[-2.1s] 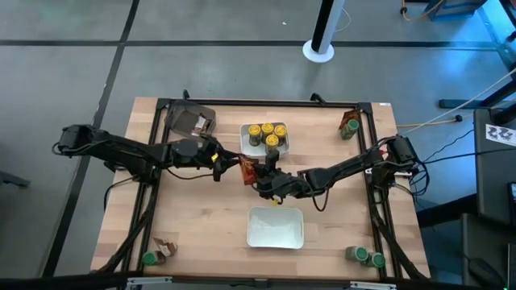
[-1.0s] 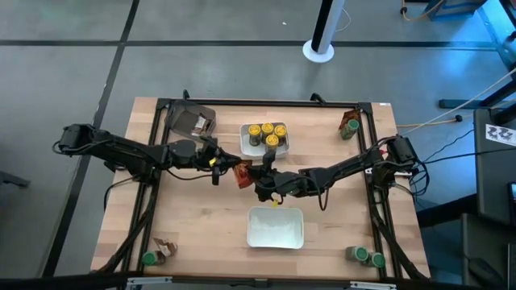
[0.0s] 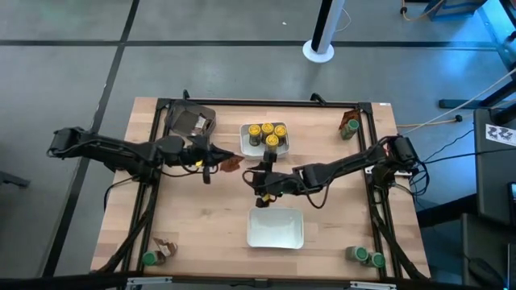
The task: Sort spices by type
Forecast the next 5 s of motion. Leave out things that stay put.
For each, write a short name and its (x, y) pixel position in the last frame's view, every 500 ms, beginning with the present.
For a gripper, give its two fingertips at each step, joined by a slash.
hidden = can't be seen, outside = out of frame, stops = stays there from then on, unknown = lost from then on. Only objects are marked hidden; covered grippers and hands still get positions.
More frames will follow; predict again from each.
red-brown spice packet: (231, 164) (213, 127) (202, 110) hidden (207, 118) hidden hidden hidden (202, 126) stops
robot's left gripper: (233, 154)/(233, 154) (212, 115)/(212, 115) (203, 100)/(203, 100) (207, 104)/(207, 104) (210, 112)/(210, 112) (209, 121)/(209, 121) (211, 120)/(211, 120) (210, 118)/(215, 121) (208, 113)/(214, 118) (224, 141)/(227, 148) (227, 152)/(229, 159)
robot's right gripper: (246, 179)/(249, 167) (256, 187)/(258, 177) (257, 188)/(259, 178) (257, 189)/(259, 179) (257, 189)/(259, 179) (257, 189)/(259, 179) (257, 189)/(259, 179) (257, 189)/(259, 179) (256, 189)/(259, 179) (275, 171)/(278, 161) (308, 125)/(316, 118)

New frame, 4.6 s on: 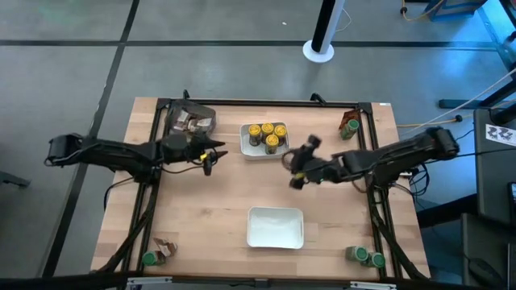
robot's right gripper: (284, 159)/(288, 150) (311, 120)/(319, 115) (333, 111)/(342, 108) (343, 110)/(352, 108) (346, 108)/(355, 108) (345, 113)/(354, 113) (343, 109)/(352, 108) (340, 113)/(347, 107) (347, 115)/(353, 108) (346, 118)/(351, 111) (348, 115)/(349, 113)

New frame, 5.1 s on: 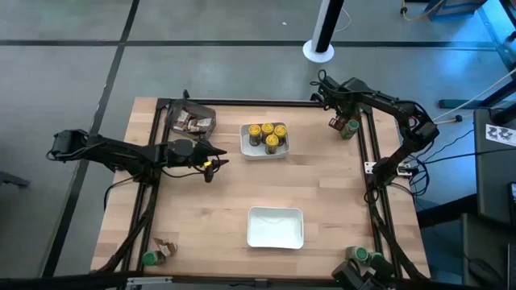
red-brown spice packet: (343, 120) (330, 110) (304, 107) (272, 116) (255, 129) (249, 134) (243, 139) (233, 136) (216, 123) (207, 120) (202, 123)
robot's left gripper: (227, 153)/(229, 161) (227, 153)/(229, 161) (228, 148)/(230, 156) (232, 135)/(236, 147) (237, 128)/(241, 140) (240, 130)/(244, 142) (240, 133)/(244, 143) (242, 140)/(242, 141) (218, 120)/(218, 120) (205, 116)/(205, 116) (202, 125)/(202, 125)
robot's right gripper: (348, 114)/(348, 113) (342, 105)/(343, 105) (310, 97)/(310, 97) (278, 107)/(278, 107) (263, 123)/(263, 123) (250, 136)/(250, 136) (244, 140)/(244, 140) (242, 146)/(243, 141) (271, 149)/(272, 138) (274, 160)/(274, 151) (273, 160)/(274, 151)

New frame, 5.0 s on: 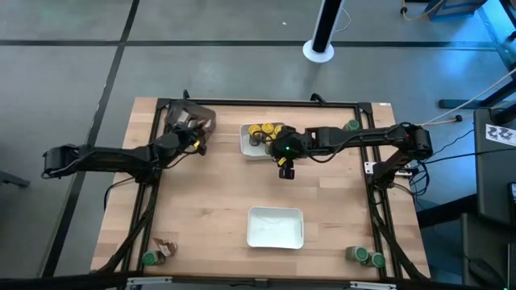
red-brown spice packet: (202, 123) (195, 123) (191, 123) stops
robot's left gripper: (202, 125)/(202, 125) (204, 126)/(205, 126) (206, 132)/(207, 132) (207, 129)/(212, 135) (209, 128)/(213, 135) (216, 156)/(216, 165) (213, 169)/(212, 178) (210, 194)/(208, 203) (189, 227)/(185, 237) (167, 240)/(163, 249) (165, 245)/(161, 255)
robot's right gripper: (273, 160)/(274, 151) (272, 160)/(272, 151) (272, 160)/(273, 151) (272, 160)/(273, 151) (271, 160)/(272, 151) (268, 161)/(268, 152) (261, 160)/(262, 151) (261, 163)/(262, 154) stops

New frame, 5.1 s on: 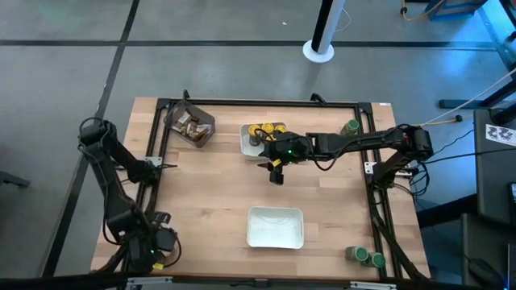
brown spice packet with white label: hidden hidden (165, 247) hidden hidden hidden (169, 246) (172, 242) (175, 238) hidden hidden
robot's left gripper: (164, 245)/(160, 255) (165, 247)/(163, 251) (171, 244)/(171, 244) (178, 236)/(178, 236) (175, 234)/(175, 240) (168, 237)/(167, 247) (172, 242)/(170, 251) (173, 244)/(173, 246) (179, 239)/(179, 239) (186, 207)/(186, 207) (195, 162)/(195, 162)

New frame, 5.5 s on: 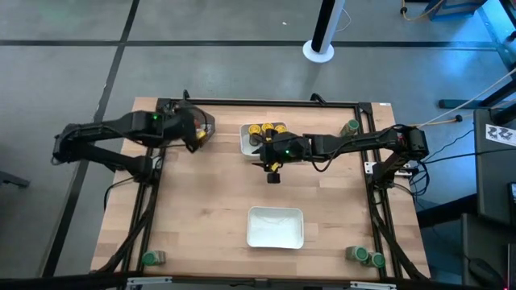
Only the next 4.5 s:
brown spice packet with white label: hidden hidden (193, 127) hidden hidden (187, 127) (186, 123) (186, 123) (187, 121) (187, 118)
robot's left gripper: (191, 124)/(191, 124) (191, 116)/(191, 116) (197, 127)/(197, 127) (196, 133)/(197, 133) (195, 130)/(199, 133) (202, 120)/(206, 124) (226, 141)/(228, 148) (220, 156)/(222, 162) (196, 156)/(202, 159) (199, 141)/(205, 144)
robot's right gripper: (253, 163)/(253, 154) (252, 163)/(252, 153) (254, 164)/(254, 154) (253, 164)/(253, 154) (253, 163)/(253, 154) (253, 163)/(253, 154) (259, 165)/(259, 155) (288, 159)/(289, 149) stops

